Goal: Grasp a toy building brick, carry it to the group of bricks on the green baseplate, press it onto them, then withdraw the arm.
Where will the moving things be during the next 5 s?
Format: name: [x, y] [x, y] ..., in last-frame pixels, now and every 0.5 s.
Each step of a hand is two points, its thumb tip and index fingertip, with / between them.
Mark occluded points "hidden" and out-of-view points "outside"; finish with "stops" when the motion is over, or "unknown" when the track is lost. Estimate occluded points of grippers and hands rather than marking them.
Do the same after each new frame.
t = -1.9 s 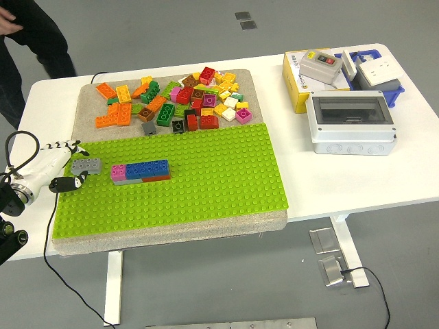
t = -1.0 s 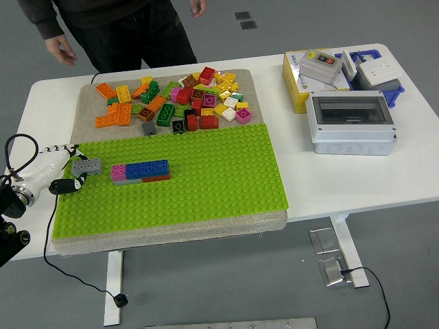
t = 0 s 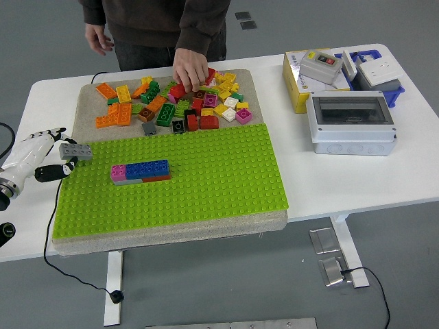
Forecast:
gray rectangular brick: [75, 151] [73, 138] [144, 145] [152, 152] [152, 158] [153, 161] stops
red rectangular brick: [180, 90] [152, 43] [84, 145] [81, 165] [85, 166] stops
white and black robot hand: [75, 158]/[75, 143] [73, 145]/[71, 129] [143, 153]/[143, 136] [151, 158]/[152, 142] [151, 164]/[152, 149] [151, 167]/[152, 152] [150, 168]/[152, 153] stops
human hand on the left: [108, 48]/[112, 49] [130, 29]/[123, 53] [82, 134]/[79, 152] [82, 155]/[77, 172] [71, 133]/[61, 148] [35, 37]/[33, 39] [42, 19]/[45, 23] outside outside [37, 69]/[38, 79] [93, 118]/[87, 142]
human hand on the right: [178, 82]/[188, 92] [158, 38]/[154, 48] [183, 38]/[189, 46] [184, 6]/[186, 11] [184, 16]/[185, 23] [181, 45]/[185, 48] [99, 54]/[105, 59] [37, 43]/[42, 48] [108, 12]/[112, 18] [174, 10]/[176, 14] [181, 11]/[184, 16]

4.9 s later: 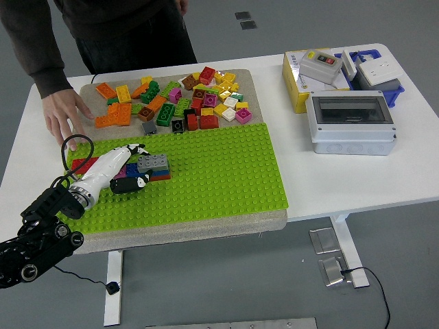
white and black robot hand: [151, 171]/[150, 155] [151, 171]/[149, 156] [151, 171]/[149, 155] [151, 171]/[149, 155] [151, 170]/[149, 154] [151, 171]/[150, 154] [151, 171]/[151, 153] [150, 167]/[150, 150] [148, 170]/[148, 152] [147, 168]/[147, 151] [145, 164]/[145, 147]
human hand on the left: [92, 117]/[85, 142] [99, 123]/[93, 143] stops
human hand on the right: [178, 10]/[182, 14] [193, 17]/[195, 25] [198, 23]/[200, 28] [203, 28]/[205, 31] stops

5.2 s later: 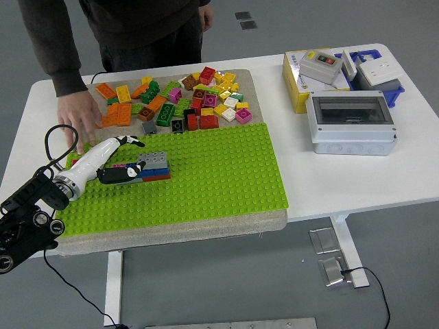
white and black robot hand: [144, 162]/[144, 145] [145, 149]/[145, 135] [145, 134]/[147, 136] [148, 141]/[148, 143] [150, 145]/[150, 149] [146, 149]/[146, 153] [147, 149]/[147, 153] [150, 150]/[150, 155] [150, 151]/[150, 156] [146, 151]/[148, 156] [139, 139]/[142, 145]
human hand on the left: [101, 126]/[93, 145] [102, 126]/[95, 145] [102, 126]/[95, 145] [102, 126]/[95, 145] [102, 126]/[95, 145] [102, 126]/[95, 145] [102, 126]/[95, 145] [103, 126]/[95, 144] [102, 126]/[95, 144] [100, 126]/[94, 145] [102, 121]/[91, 136]
human hand on the right: [202, 28]/[204, 32] [202, 27]/[203, 30] [202, 27]/[203, 31] [202, 28]/[204, 32] [202, 28]/[204, 32] [202, 28]/[204, 32] [202, 28]/[204, 32] [203, 28]/[204, 31] [203, 27]/[204, 31] [202, 27]/[203, 30] [196, 14]/[198, 19]

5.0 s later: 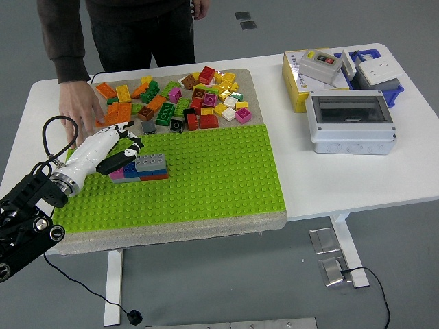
white and black robot hand: [139, 139]/[142, 145] [86, 121]/[91, 123] [59, 143]/[49, 113] [57, 162]/[51, 130] [63, 164]/[57, 133] [76, 163]/[70, 134] [73, 151]/[61, 125] [13, 90]/[14, 83] [0, 89]/[1, 83] [5, 93]/[7, 86] [12, 96]/[13, 88]
human hand on the left: [102, 121]/[91, 136] [36, 13]/[39, 19] outside outside outside outside outside outside outside outside outside
human hand on the right: [196, 14]/[198, 19] [159, 23]/[166, 27] outside outside outside outside outside outside outside outside outside

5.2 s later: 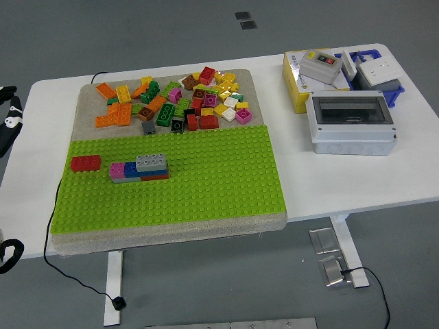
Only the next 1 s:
white and black robot hand: [15, 97]/[16, 88] [19, 106]/[20, 98] [19, 118]/[20, 111]

